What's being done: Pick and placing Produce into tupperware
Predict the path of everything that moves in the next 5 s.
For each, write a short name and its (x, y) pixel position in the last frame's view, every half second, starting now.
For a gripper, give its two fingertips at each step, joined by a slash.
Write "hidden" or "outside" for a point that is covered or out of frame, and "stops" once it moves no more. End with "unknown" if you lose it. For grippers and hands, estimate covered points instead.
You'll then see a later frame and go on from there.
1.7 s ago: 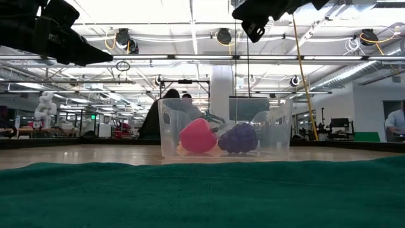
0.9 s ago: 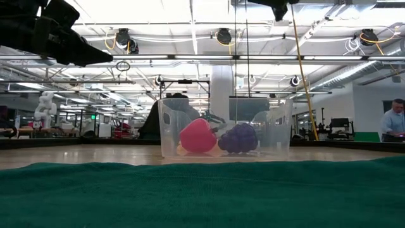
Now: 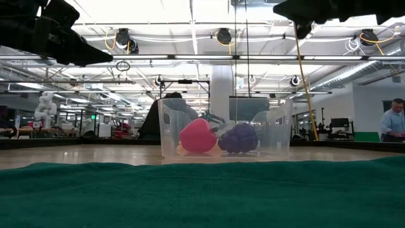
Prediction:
robot's left gripper: (113, 59)/(113, 59) (113, 60)/(112, 60) (113, 60)/(113, 60) (113, 60)/(113, 60) (113, 60)/(113, 60) (113, 60)/(113, 60) (114, 58)/(113, 58) (120, 54)/(120, 54) (144, 47)/(144, 46) (165, 57)/(165, 56) (178, 61)/(179, 61)
robot's right gripper: (274, 9)/(274, 9) (283, 14)/(283, 14) (284, 18)/(284, 18) (289, 27)/(289, 27) (299, 13)/(299, 13) (300, 27)/(300, 27) (300, 40)/(300, 40) stops

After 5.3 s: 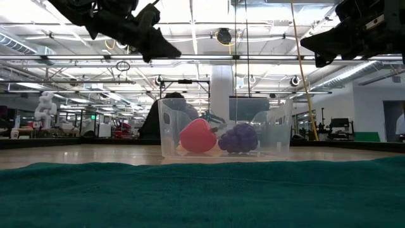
robot's left gripper: (182, 55)/(182, 54) (185, 45)/(185, 44) (198, 48)/(198, 47) (213, 75)/(213, 74) (208, 103)/(208, 102) (204, 115)/(203, 114) (200, 116)/(199, 115) (203, 105)/(203, 104) (214, 104)/(214, 103) (207, 111)/(207, 110) (214, 110)/(214, 110)
robot's right gripper: (300, 43)/(300, 43) (300, 44)/(300, 44) (300, 44)/(300, 44) (299, 49)/(299, 49) (298, 49)/(298, 49) (297, 58)/(297, 58) stops

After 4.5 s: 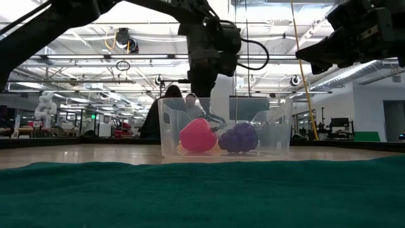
pink toy apple: (198, 136) (198, 136) (198, 136) (198, 136) (198, 136) (198, 136) (198, 136) (199, 136) (208, 132) (220, 127) (221, 129)
purple toy grapes: (239, 138) (239, 138) (239, 138) (239, 138) (239, 138) (239, 138) (239, 138) (239, 138) (242, 137) (247, 135) (250, 136)
clear plastic container: (225, 128) (225, 128) (225, 128) (225, 128) (225, 128) (225, 128) (225, 128) (225, 128) (227, 121) (230, 113) (231, 116)
robot's left gripper: (207, 111)/(207, 110) (214, 110)/(214, 110) (201, 122)/(201, 122) (205, 123)/(203, 119) (208, 124)/(207, 120) (207, 132)/(205, 128) (207, 139)/(205, 136) (206, 143)/(203, 142) (205, 143)/(203, 143) (206, 139)/(205, 139) (208, 139)/(207, 139)

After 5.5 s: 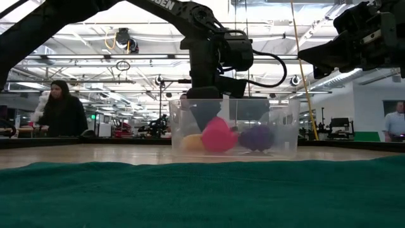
pink toy apple: (219, 135) (203, 134) stops
robot's left gripper: (211, 140)/(209, 142) (212, 139)/(209, 141) (210, 137)/(207, 139) (217, 117)/(212, 115) (213, 113)/(212, 112) (206, 123)/(205, 122) (205, 124)/(204, 122) (208, 123)/(206, 122) (206, 131)/(204, 131) stops

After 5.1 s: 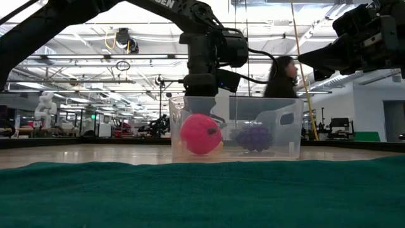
robot's left gripper: (205, 131)/(203, 130) (208, 131)/(205, 130) (203, 132)/(205, 129) (201, 132)/(205, 128) (203, 132)/(206, 128) (205, 132)/(208, 128) (201, 138)/(202, 135) (203, 140)/(204, 138) (204, 140)/(204, 138) stops

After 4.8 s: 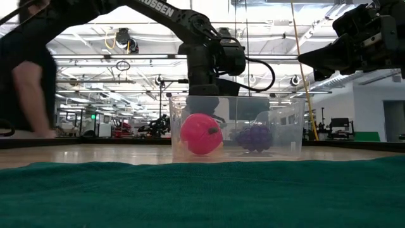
yellow toy banana: (204, 144) (203, 143) (203, 143) (204, 139) (206, 129) (209, 109) (212, 94) (215, 61) (215, 40) (199, 11) (186, 1)
purple toy grapes: (255, 137) (251, 137) (247, 137) stops
robot's left gripper: (207, 140)/(207, 139) (204, 144)/(202, 143) (202, 149)/(201, 149) (202, 148)/(202, 148) (206, 132)/(205, 132) (212, 114)/(212, 113) (216, 100)/(215, 97) (219, 66)/(218, 62) (218, 47)/(218, 42) (208, 11)/(206, 4) outside

